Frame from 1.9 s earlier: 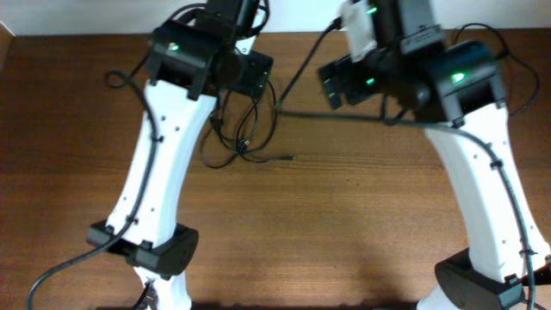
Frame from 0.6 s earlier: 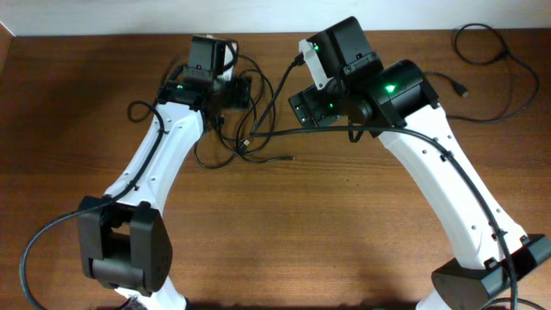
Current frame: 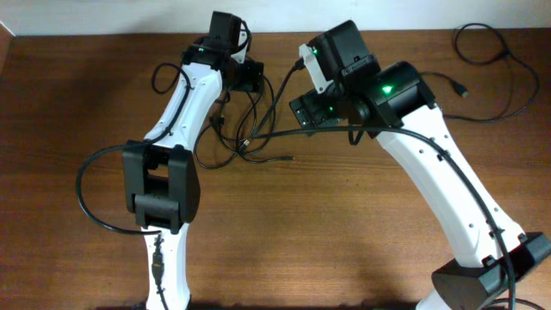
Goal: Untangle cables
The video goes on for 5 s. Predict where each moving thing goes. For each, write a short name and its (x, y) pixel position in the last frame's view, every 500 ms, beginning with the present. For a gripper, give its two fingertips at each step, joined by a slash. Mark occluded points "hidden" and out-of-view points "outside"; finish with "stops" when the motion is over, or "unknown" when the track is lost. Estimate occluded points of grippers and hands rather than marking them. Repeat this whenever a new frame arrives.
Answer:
black cable with gold plug: (241, 112) (243, 114) (246, 115) (222, 95) (221, 86) (224, 86) (228, 89) (234, 93) (234, 93) (234, 93) (229, 90)
black cable with silver plug: (244, 129) (243, 131) (241, 133) (220, 112) (226, 103) (233, 103) (239, 106) (244, 110) (244, 106) stops
robot's left gripper: (227, 78)/(259, 81) (235, 94)/(260, 97) (255, 103)/(255, 103) (213, 43)/(213, 43) (201, 49)/(201, 49) (199, 49)/(199, 49) (216, 53)/(216, 53) stops
robot's right gripper: (301, 111)/(343, 87) (303, 122)/(343, 98) (305, 121)/(344, 97) (303, 120)/(342, 97) (260, 127)/(295, 100) (227, 153)/(258, 124) (215, 131)/(246, 103) (231, 116)/(261, 91) (245, 105)/(245, 105) (233, 121)/(253, 103) (236, 124)/(264, 99)

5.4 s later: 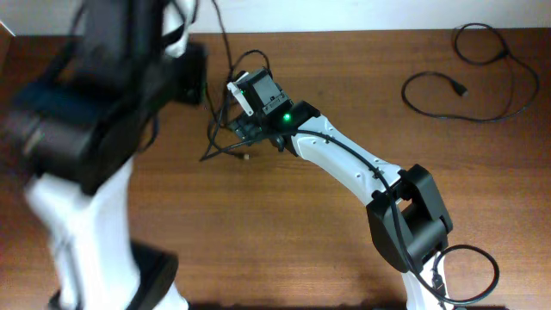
black cable with gold plug: (221, 86) (184, 86) (216, 53) (218, 66) (208, 93) (228, 93) (232, 93) (233, 94) (234, 95) (237, 94) (240, 93)
black cable with silver plug: (238, 105) (242, 105) (277, 81) (313, 86) (420, 88) (504, 126) (538, 161) (543, 194) (545, 202) (545, 190) (543, 198)
robot's left gripper: (185, 53)/(185, 53) (151, 93)/(151, 93) (165, 83)/(165, 83) (164, 82)/(164, 82) (162, 80)/(162, 80) (191, 67)/(191, 67) (191, 67)/(191, 67) (191, 69)/(191, 69) (191, 70)/(191, 70) (197, 70)/(197, 70) (198, 69)/(198, 69)
robot's right gripper: (239, 123)/(267, 98) (227, 92)/(259, 66) (270, 56)/(276, 52) (278, 58)/(279, 57) (408, 27)/(410, 26) (519, 56)/(521, 56) outside outside outside outside outside

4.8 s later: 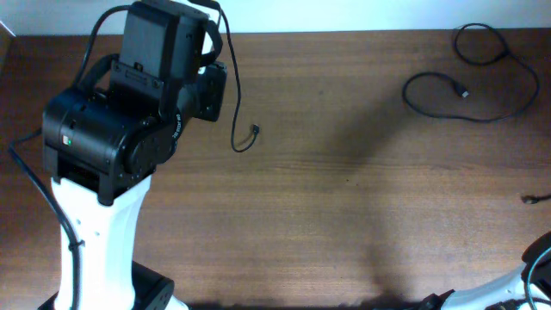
black cable with gold plug: (238, 93) (241, 93) (242, 96) (242, 98) (242, 98) (244, 99) (247, 100) (249, 102) (251, 103) (258, 108) (264, 111)
black cable with silver plug: (544, 198) (542, 198) (542, 180) stops
robot's left gripper: (198, 69)/(198, 69) (199, 69)/(199, 69) (206, 68)/(206, 68) (205, 72)/(205, 72) (205, 72)/(205, 72) (209, 73)/(209, 73) (215, 74)/(215, 74) (216, 72)/(216, 72) (226, 70)/(226, 70) (242, 72)/(242, 72) (238, 78)/(238, 78)
robot's right gripper: outside outside outside outside outside outside outside outside outside outside (525, 118)/outside

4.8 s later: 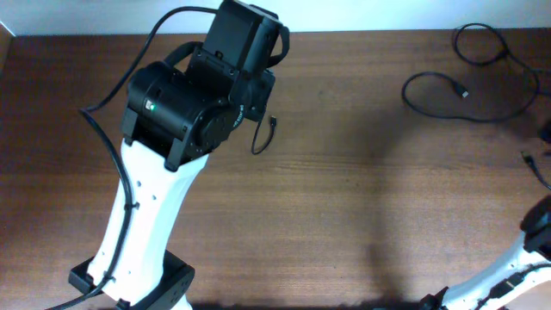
black cable with gold plug: (262, 112) (267, 110) (272, 108) (282, 109) (314, 119) (351, 144) (387, 169) (394, 173) stops
robot's left gripper: (239, 75)/(239, 75) (238, 77)/(238, 77) (244, 69)/(244, 69) (251, 63)/(251, 63) (343, 75)/(343, 75) (399, 112)/(409, 121) (364, 82)/(410, 116) (284, 56)/(336, 81) (271, 53)/(326, 79) (265, 59)/(320, 86) (249, 56)/(308, 83)
robot's right gripper: (548, 128)/outside (536, 119)/outside outside (410, 67)/(458, 69) (430, 68)/(486, 70) (469, 70)/(530, 77) (463, 71)/(524, 77) (382, 107)/(430, 104) (356, 164)/(397, 161) (327, 174)/(363, 166) (342, 171)/(380, 164)

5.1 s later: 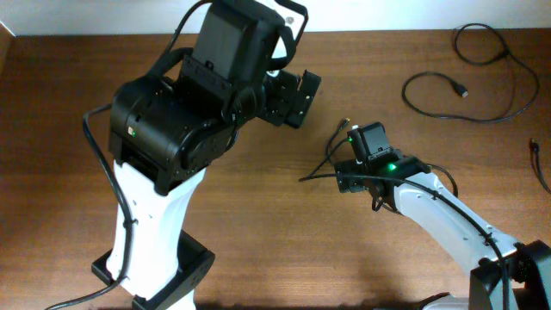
black cable with gold plug: (394, 172) (394, 172) (394, 172) (401, 182) (417, 186) (465, 194) (472, 179) stops
robot's right gripper: (345, 173)/(384, 165) (348, 174)/(388, 167) (342, 176)/(380, 169) (341, 174)/(371, 169) (376, 168)/(376, 168) (436, 156)/(436, 156) (467, 170)/(467, 170) (469, 164)/(469, 164) (470, 140)/(470, 140) (457, 158)/(461, 160) (435, 132)/(472, 147)

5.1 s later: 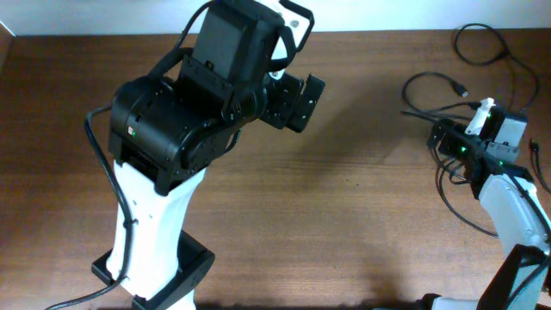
black cable with gold plug: (472, 178) (472, 178) (472, 178) (472, 178) (472, 178) (474, 180) (485, 188) (495, 189) (498, 188) (496, 185) (494, 183)
robot's right gripper: (435, 126)/(474, 139) (451, 87)/(495, 89) (445, 110)/(482, 111) (442, 122)/(477, 123) (439, 127)/(472, 128) (440, 125)/(472, 126) (445, 127)/(463, 127) (456, 136)/(456, 136) (456, 147)/(456, 147) (488, 125)/(488, 125) (473, 162)/(474, 162)

